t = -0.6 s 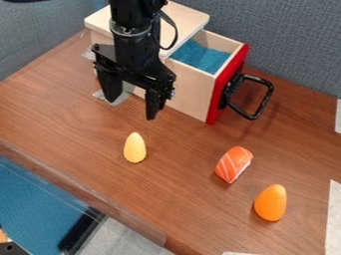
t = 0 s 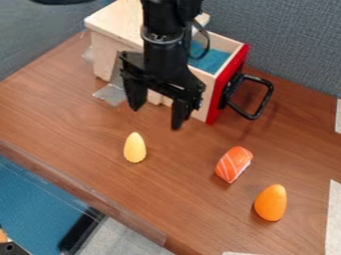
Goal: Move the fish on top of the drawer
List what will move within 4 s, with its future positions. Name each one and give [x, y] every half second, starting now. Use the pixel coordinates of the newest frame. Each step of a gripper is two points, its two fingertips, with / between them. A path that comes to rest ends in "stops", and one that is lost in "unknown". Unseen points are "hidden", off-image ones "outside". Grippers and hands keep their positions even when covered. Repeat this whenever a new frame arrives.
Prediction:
salmon sushi toy: [234, 165] [234, 165] [234, 165] [238, 167] [244, 152] [234, 78] [202, 15] [163, 6] [153, 16]
black robot gripper: [135, 110]/[175, 129] [167, 122]/[207, 142] [199, 133]/[238, 155] [219, 151]/[251, 172] [229, 148]/[255, 166] [219, 77]/[246, 90] [188, 16]/[215, 24] [150, 6]/[176, 12] [139, 13]/[167, 21]

